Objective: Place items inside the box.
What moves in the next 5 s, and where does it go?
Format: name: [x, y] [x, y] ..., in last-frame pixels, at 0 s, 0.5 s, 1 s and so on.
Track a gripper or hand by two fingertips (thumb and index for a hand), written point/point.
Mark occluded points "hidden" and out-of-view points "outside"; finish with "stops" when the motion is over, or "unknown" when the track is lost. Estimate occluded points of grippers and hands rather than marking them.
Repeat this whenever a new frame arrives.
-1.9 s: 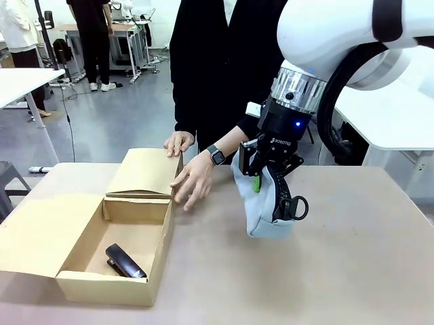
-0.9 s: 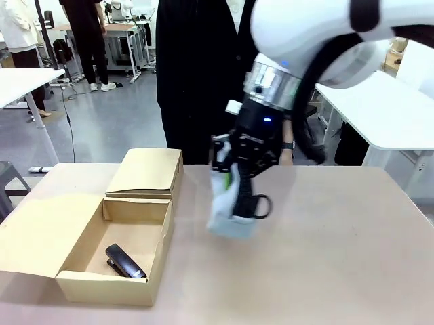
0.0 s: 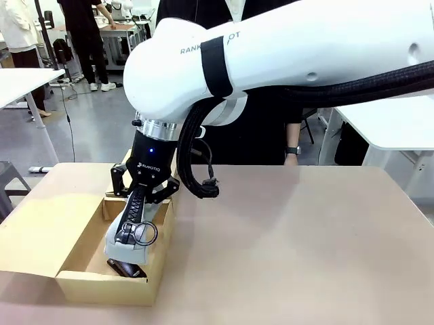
gray zippered pencil pouch: [132, 229] [124, 243] [133, 246] [137, 247] [137, 246] stops
hand on the right: [284, 175]/[288, 186] [281, 172]/[285, 183] [287, 170]/[289, 181] [292, 172]/[295, 182] stops
robot's right gripper: [140, 216]/[137, 215] [133, 231]/[129, 230] [138, 237]/[135, 237] [145, 247]/[142, 247] [149, 247]/[134, 246] [159, 243]/[123, 239] [158, 238]/[120, 233] [159, 232]/[118, 224] [218, 210]/[183, 174] [241, 217]/[214, 177] [241, 217]/[214, 177]

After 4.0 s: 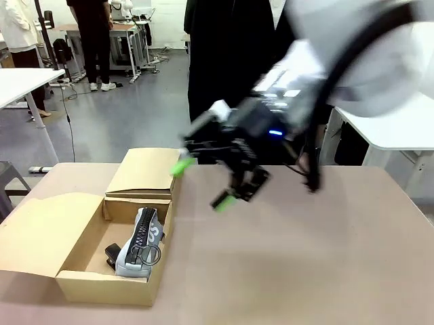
robot's right gripper: [218, 210]/[183, 174] [241, 217]/[214, 177] [241, 217]/[214, 177] [256, 226]/[236, 184] [303, 169]/[294, 121] [347, 160]/[347, 110] [339, 162]/[338, 112] stops

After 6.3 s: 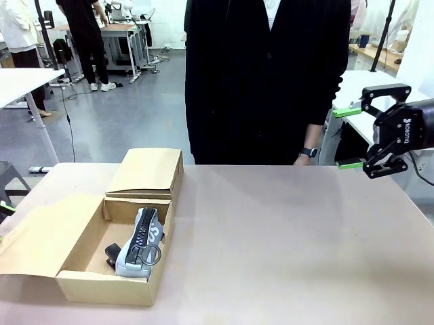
cardboard box with hinged lid: [91, 248] [91, 248] [91, 247] [91, 248] [90, 245] [91, 240] [95, 234] [107, 238] [114, 245] stops
robot's left gripper: [2, 231]/[17, 204] [8, 239]/[24, 214] outside/[12, 214] [13, 241]/[31, 216] [16, 226]/[35, 201] [11, 210]/[33, 183] [14, 203]/[41, 172] [58, 223]/[92, 187] [82, 243]/[118, 208] [101, 234]/[132, 201] [144, 214]/[159, 184]

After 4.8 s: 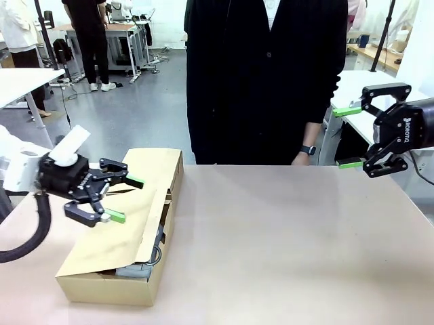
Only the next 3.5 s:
hand on the right: [290, 173]/[293, 183] [289, 172]/[292, 183] [288, 171]/[291, 182] [285, 170]/[288, 181] [284, 169]/[287, 180] stops
robot's left gripper: [129, 210]/[147, 179] [154, 223]/[167, 193] [152, 230]/[167, 199] [151, 229]/[165, 198] [113, 213]/[135, 184] [63, 189]/[92, 181] [56, 141]/[75, 161] [59, 150]/[79, 164]

